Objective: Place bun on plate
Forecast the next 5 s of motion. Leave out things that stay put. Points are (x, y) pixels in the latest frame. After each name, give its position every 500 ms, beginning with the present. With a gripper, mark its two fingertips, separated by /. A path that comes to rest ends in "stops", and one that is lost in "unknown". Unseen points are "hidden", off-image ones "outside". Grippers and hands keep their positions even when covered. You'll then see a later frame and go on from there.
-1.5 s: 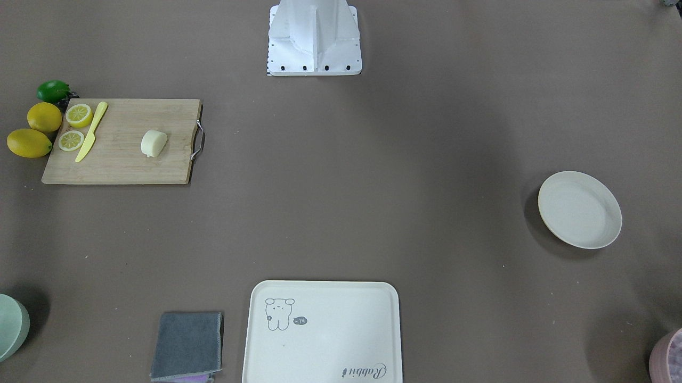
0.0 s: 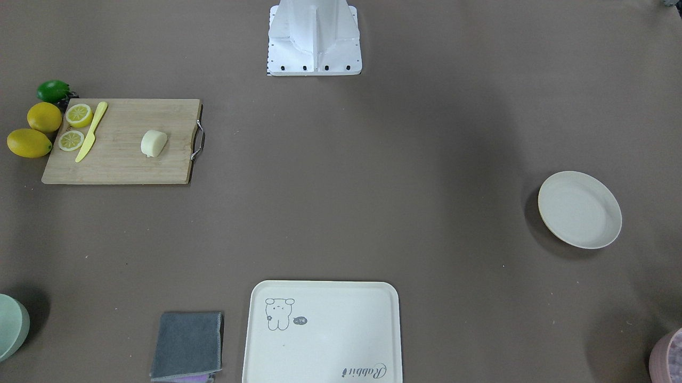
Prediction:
round white plate: (580, 210) (580, 210) (580, 210) (580, 210) (580, 210) (580, 210) (580, 207) (578, 200) (514, 210) (449, 219) (384, 228)
robot's left gripper: outside outside outside/(650, 185) (644, 203)/(611, 191) (632, 206)/(602, 195) (629, 206)/(602, 196) (617, 205)/(609, 202) (626, 207)/(624, 207) (617, 227)/(616, 227) (533, 237)/(532, 237) (429, 223)/(427, 223)

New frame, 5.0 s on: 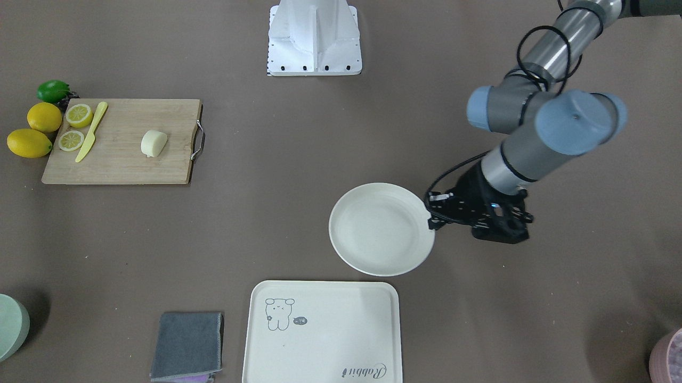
round white plate: (382, 229) (342, 202) (304, 177) (305, 179) stops
robot's left gripper: (425, 222)/(423, 221) (360, 186)/(359, 186) (355, 173)/(341, 170) (404, 191)/(369, 179) (526, 232)/(485, 216) (637, 255)/(591, 237) (674, 248)/(628, 231) outside/(650, 226) outside/(655, 225) outside/(657, 222) outside/(656, 212)
robot's right gripper: outside outside outside outside (28, 206)/outside (109, 187)/(63, 194) (151, 157)/(110, 159) (172, 145)/(134, 142) (164, 141)/(126, 137) (167, 141)/(130, 137) (162, 141)/(145, 139)

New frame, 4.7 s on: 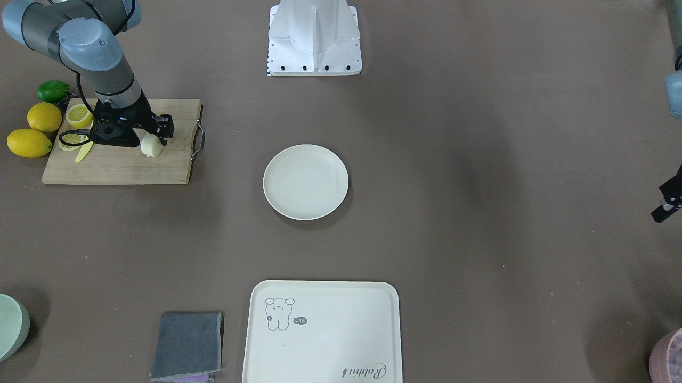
white steamed bun: (153, 143) (170, 146) (186, 149) (217, 158) (253, 168) (286, 173) (314, 165) (325, 162) stops
robot's left gripper: outside/(657, 219) outside/(655, 207) outside/(651, 205) outside/(648, 208) outside/(647, 209) outside/(647, 209) outside/(648, 207) outside/(650, 207) outside/(660, 208) outside outside
robot's right gripper: (166, 141)/(135, 138) (159, 140)/(153, 139) (178, 143)/(174, 143) (229, 156)/(226, 157) (268, 168)/(265, 169) (285, 171)/(282, 172) (309, 154)/(285, 163) (321, 144)/(285, 160) (272, 179)/(231, 191) (142, 219)/(90, 229) outside

